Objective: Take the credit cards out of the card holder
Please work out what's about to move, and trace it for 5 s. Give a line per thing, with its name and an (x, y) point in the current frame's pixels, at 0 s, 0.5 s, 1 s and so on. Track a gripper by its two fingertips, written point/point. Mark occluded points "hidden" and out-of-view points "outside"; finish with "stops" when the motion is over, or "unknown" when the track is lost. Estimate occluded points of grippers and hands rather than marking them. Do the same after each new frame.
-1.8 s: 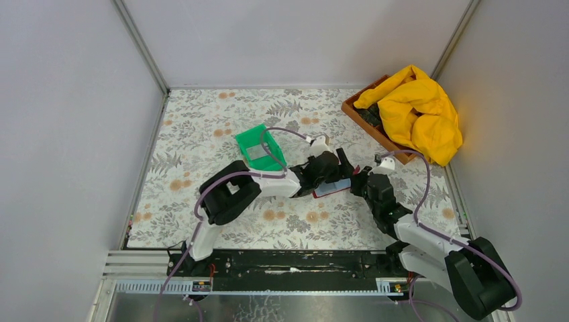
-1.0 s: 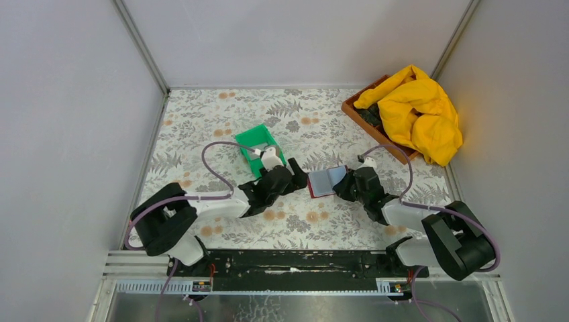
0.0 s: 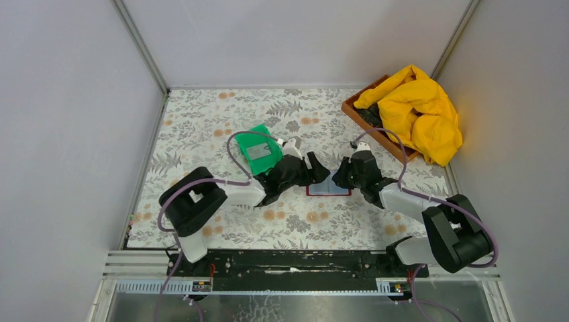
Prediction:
robot's right gripper: (333, 177)/(335, 178) (330, 181)/(331, 181) (328, 185)/(331, 185) (326, 185)/(330, 186) (326, 186)/(326, 186) (334, 186)/(334, 186) stops

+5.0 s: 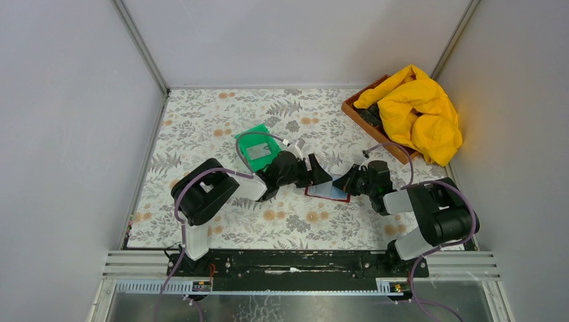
robot's left gripper: (319, 181)/(332, 178) (333, 188)/(345, 186) (336, 183)/(348, 182) (337, 181)/(349, 180) (327, 184)/(339, 182) (313, 194)/(326, 191) (308, 196)/(321, 192) stops
robot's right gripper: (333, 183)/(333, 183) (332, 182)/(332, 182) (332, 183)/(332, 183) (347, 177)/(347, 177) (346, 187)/(346, 187) (335, 193)/(335, 193) (330, 199)/(330, 199) (329, 196)/(330, 196) (324, 196)/(327, 196) (324, 191)/(326, 192) (320, 193)/(323, 193)

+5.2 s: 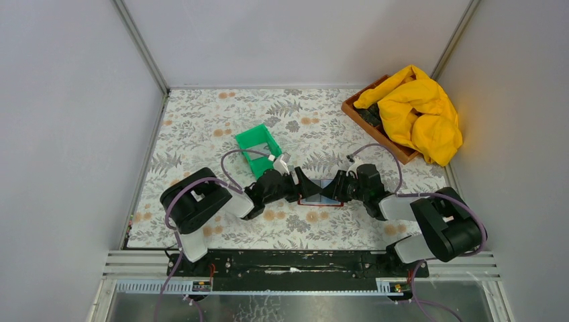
robot's left gripper: (309, 192)/(321, 188) (309, 192)/(321, 188) (309, 192)/(320, 188) (308, 193)/(319, 189) (308, 193)/(319, 189) (302, 189)/(315, 186) (300, 185)/(314, 183) stops
robot's right gripper: (320, 192)/(323, 192) (318, 192)/(322, 192) (313, 192)/(316, 192) (307, 194)/(308, 195) (311, 195)/(314, 195) stops

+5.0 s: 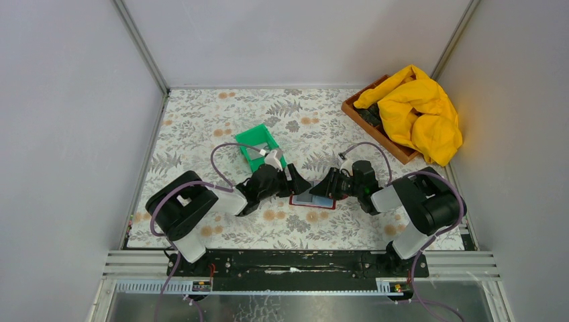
robot's left gripper: (297, 187)/(311, 185) (298, 187)/(312, 185) (298, 186)/(312, 184) (298, 186)/(312, 184) (297, 186)/(311, 185) (296, 187)/(310, 185) (295, 187)/(309, 185) (293, 189)/(307, 187) (290, 195)/(305, 193) stops

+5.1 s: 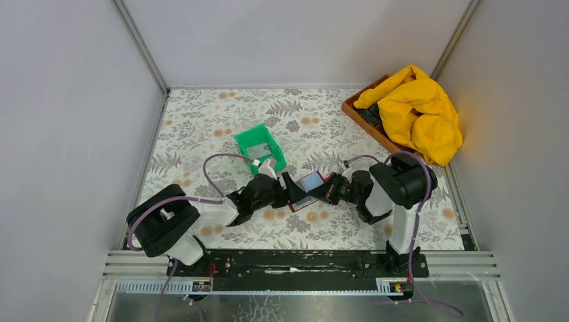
robot's left gripper: (293, 198)/(307, 194) (294, 198)/(307, 194) (296, 197)/(309, 193) (296, 196)/(309, 191) (297, 195)/(310, 190) (298, 195)/(311, 191) (298, 193)/(313, 189) (320, 188)/(332, 185) (322, 193)/(334, 190) (325, 191)/(336, 188) (319, 184)/(330, 182)
robot's right gripper: (309, 192)/(309, 192) (309, 192)/(309, 192) (310, 193)/(310, 193) (310, 194)/(310, 194) (311, 193)/(311, 193) (310, 193)/(310, 193) (311, 193)/(311, 193) (310, 194)/(310, 194) (310, 194)/(310, 194) (312, 199)/(312, 199) (330, 189)/(330, 189)

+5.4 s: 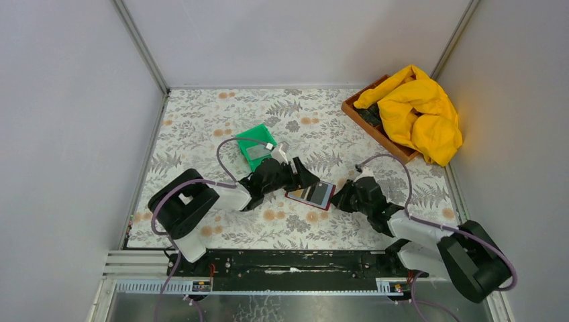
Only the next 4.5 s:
red card holder: (310, 192) (310, 192) (310, 185) stops
robot's right gripper: (330, 199)/(330, 199) (322, 207)/(322, 207) (324, 196)/(324, 196) (328, 190)/(328, 190) (323, 180)/(323, 180) stops

